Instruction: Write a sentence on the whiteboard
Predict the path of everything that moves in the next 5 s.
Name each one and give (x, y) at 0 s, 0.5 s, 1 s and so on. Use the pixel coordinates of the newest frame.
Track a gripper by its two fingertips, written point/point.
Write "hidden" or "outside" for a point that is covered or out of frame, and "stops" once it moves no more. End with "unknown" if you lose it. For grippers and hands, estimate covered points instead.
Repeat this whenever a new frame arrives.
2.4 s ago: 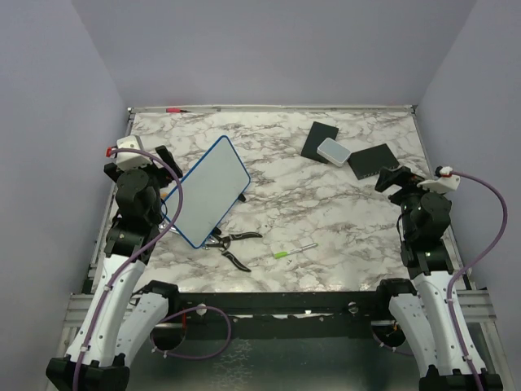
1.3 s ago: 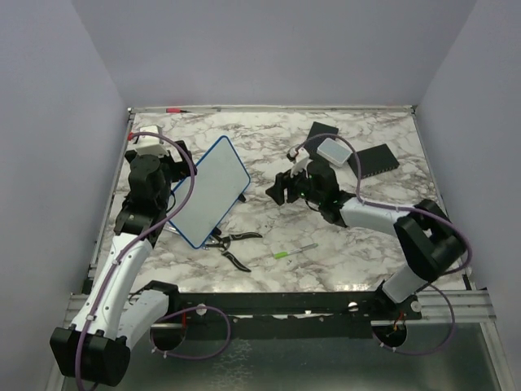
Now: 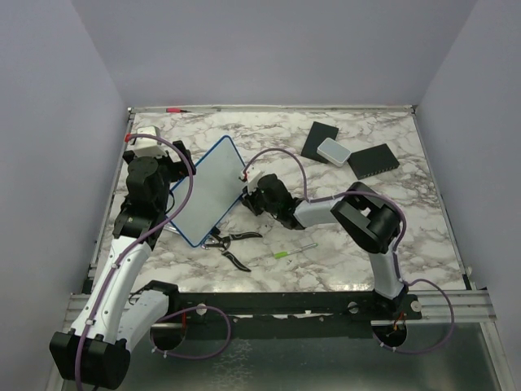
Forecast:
blue-framed whiteboard: (207, 191) (220, 186) (232, 182) (239, 179) stops
robot's left gripper: (155, 156)/(187, 150) (155, 156)/(187, 150) (156, 156)/(188, 151) (187, 134)/(220, 137) (273, 217)/(290, 239) (279, 252)/(289, 272) (282, 249)/(287, 258) (284, 257)/(284, 257) (282, 244)/(282, 244) (285, 249)/(285, 249) (286, 249)/(286, 250)
robot's right gripper: (245, 200)/(246, 200) (262, 201)/(263, 201) (274, 198)/(278, 196) (278, 187)/(301, 178) (328, 184)/(351, 190) (337, 184)/(359, 191) (341, 183)/(363, 190) (343, 185)/(365, 191) (317, 216)/(333, 217) (302, 241)/(309, 240) (302, 240)/(303, 240)

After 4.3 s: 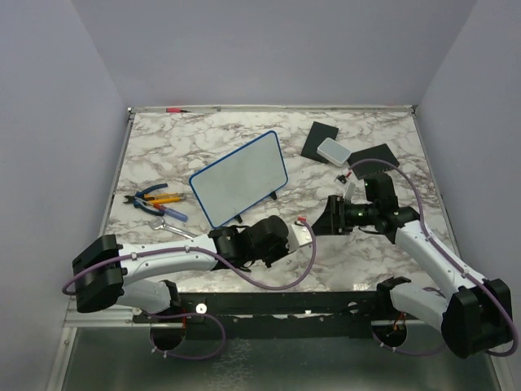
white marker pen: hidden hidden hidden hidden (296, 209) (297, 205) (297, 209) (295, 212) (302, 209) (321, 199) (331, 195)
green marker cap: hidden hidden hidden hidden hidden (280, 203) (279, 208) (274, 211) (270, 210) (286, 215) hidden
robot's left gripper: (284, 249)/(284, 249) (286, 249)/(286, 249) (281, 239)/(286, 250) (263, 186)/(281, 203) (275, 190)/(286, 204) (284, 204)/(285, 206) (284, 209)/(284, 211) (280, 214)/(280, 216) (274, 210)/(274, 213) (276, 203)/(277, 205) (305, 237)/(307, 238)
robot's right gripper: (308, 232)/(317, 233) (301, 241)/(305, 240) (302, 237)/(303, 237) (303, 215)/(303, 215) (302, 208)/(303, 208) (303, 205)/(303, 204) (303, 209)/(303, 208) (305, 213)/(305, 212) (312, 210)/(312, 209) (338, 198)/(339, 196) (340, 198)/(341, 197)

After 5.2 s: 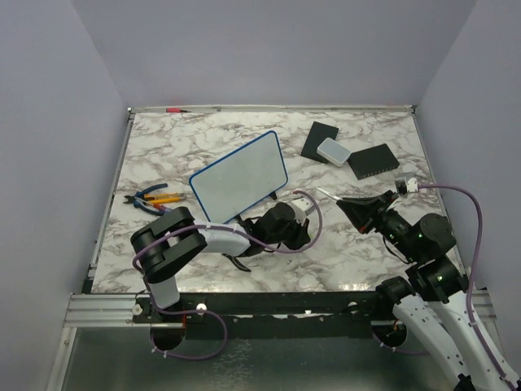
white marker pen: (332, 196) (334, 195) (339, 191) (346, 188) (339, 188) (314, 186) (261, 187) (229, 182) (217, 182) (216, 184) (219, 189)
robot's left gripper: (309, 238)/(310, 239) (305, 233)/(314, 241) (301, 223)/(318, 237) (278, 183)/(296, 195) (200, 143)/(223, 147) (183, 167)/(204, 166) (189, 175)/(202, 175) (194, 180)/(200, 180) stops
robot's right gripper: (340, 199)/(341, 198) (341, 198)/(342, 197) (348, 195)/(349, 194) (354, 193)/(355, 193) (346, 193)/(347, 192) (320, 188)/(321, 187) (262, 189)/(263, 188) (228, 182)/(229, 181) (223, 183)/(224, 182) (223, 182)/(224, 181) (226, 194)/(228, 193)

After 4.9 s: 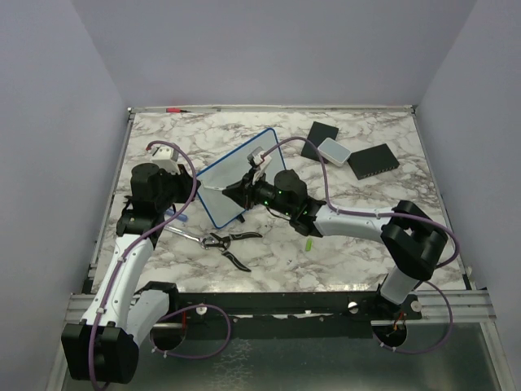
white marker pen: (218, 189) (223, 189) (223, 187) (223, 186) (221, 187) (220, 189) (220, 190) (222, 191) (224, 191) (228, 190) (231, 186)
robot's right gripper: (225, 189)/(226, 188) (228, 193)/(230, 192) (228, 188)/(230, 186) (227, 187)/(229, 185) (225, 188)/(226, 187) (224, 190)/(225, 189) (224, 191)/(225, 190) (227, 191)/(228, 190) (230, 192)/(232, 191) (231, 192)/(232, 191) (235, 186)/(237, 185)

